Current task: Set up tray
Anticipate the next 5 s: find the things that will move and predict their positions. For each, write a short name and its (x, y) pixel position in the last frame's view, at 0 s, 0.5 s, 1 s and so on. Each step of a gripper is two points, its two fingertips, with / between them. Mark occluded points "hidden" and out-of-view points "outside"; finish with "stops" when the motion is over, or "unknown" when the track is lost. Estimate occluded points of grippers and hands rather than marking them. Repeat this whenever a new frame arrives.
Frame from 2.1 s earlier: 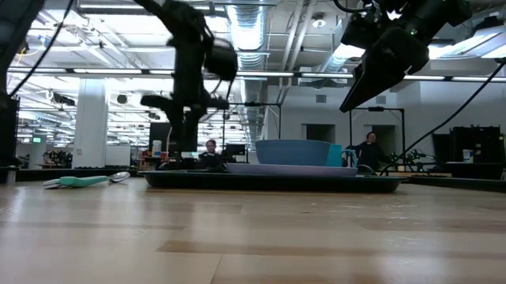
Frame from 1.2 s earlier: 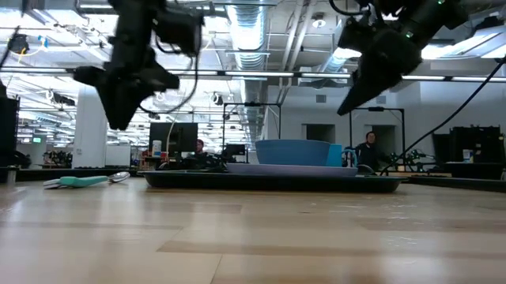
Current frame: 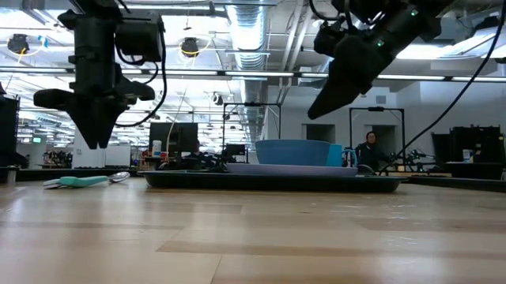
robot's left gripper: (93, 149)/(100, 149) (103, 151)/(112, 151) (103, 168)/(115, 168) (105, 171)/(117, 171) (102, 170)/(114, 171) (102, 170)/(114, 171) (102, 170)/(114, 171) (97, 183)/(109, 184) (98, 184)/(111, 184) (102, 182)/(114, 182) (108, 181)/(113, 181)

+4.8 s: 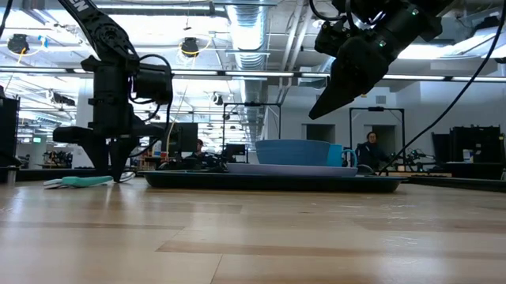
spoon with green handle: (96, 179) (92, 180) (104, 174) (139, 145) (167, 151) (182, 159) hidden hidden hidden hidden hidden
grey knife: (77, 182) (66, 182) stops
robot's left gripper: (105, 182)/(114, 182) (110, 181)/(112, 181) (117, 179)/(118, 179) (154, 145)/(155, 145) (179, 152)/(181, 152) (191, 161)/(192, 161) (192, 161)/(193, 161) (191, 178)/(192, 178) (190, 178)/(191, 178) (186, 178)/(192, 179) (183, 178)/(192, 179)

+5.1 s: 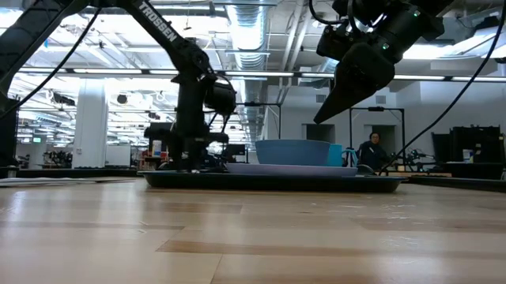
robot's left gripper: (178, 174)/(187, 175) (182, 111)/(188, 113) (174, 54)/(178, 52) (125, 120)/(130, 120) (88, 159)/(93, 160) (87, 159)/(93, 160) (74, 162)/(81, 164) (78, 162)/(87, 164) (80, 166)/(88, 168) (86, 163)/(94, 167) (87, 163)/(95, 167)

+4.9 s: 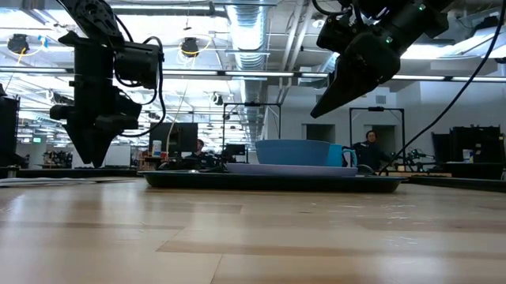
grey knife: (63, 181) (63, 181) (63, 181) (61, 181) (61, 181) (62, 181) (82, 167) (138, 151) (150, 143) (153, 166) (150, 172)
robot's left gripper: (87, 163)/(95, 167) (84, 163)/(97, 168) (76, 173)/(88, 179) (73, 180)/(85, 184) (71, 187)/(82, 189) (80, 188)/(81, 188) (100, 167)/(100, 167) (151, 137)/(151, 137) (152, 122)/(152, 122) (149, 111)/(149, 111) (147, 109)/(147, 109)

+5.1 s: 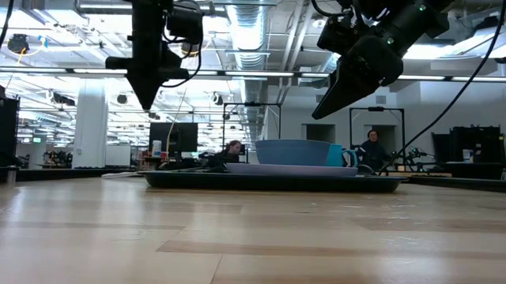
grey knife: (149, 172) (149, 172) (149, 172) (149, 172) (149, 172) (149, 172) (149, 172) (149, 172) (149, 172) (147, 172) (136, 170)
robot's left gripper: (146, 109)/(146, 110) (138, 144)/(140, 150) (153, 153)/(154, 159) (151, 156)/(151, 161) (154, 160)/(152, 163) (152, 165)/(148, 169) (156, 168)/(152, 172) (159, 171)/(157, 175) (154, 179)/(151, 184) (150, 182)/(150, 183) (143, 181)/(143, 181)

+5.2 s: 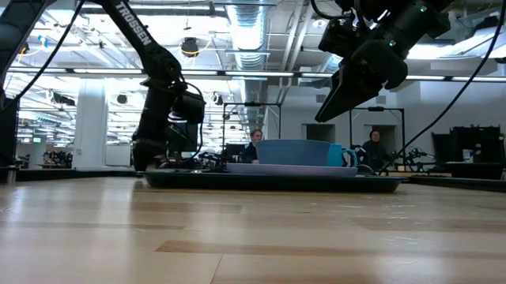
grey knife: (131, 170) (156, 160) (180, 150) (200, 142) (205, 143) (208, 150) (210, 162) (213, 163) stops
robot's left gripper: (137, 177)/(137, 177) (131, 163)/(131, 163) (174, 150)/(174, 150) (212, 147)/(214, 146) (215, 147)/(216, 146) (219, 146)/(221, 146) (219, 163)/(220, 162) (221, 162)/(223, 162) stops
robot's right gripper: (322, 119)/(318, 119) (322, 119)/(318, 119) (325, 121)/(320, 121) (334, 127)/(328, 127) (355, 135)/(345, 133) (358, 135)/(347, 133) stops

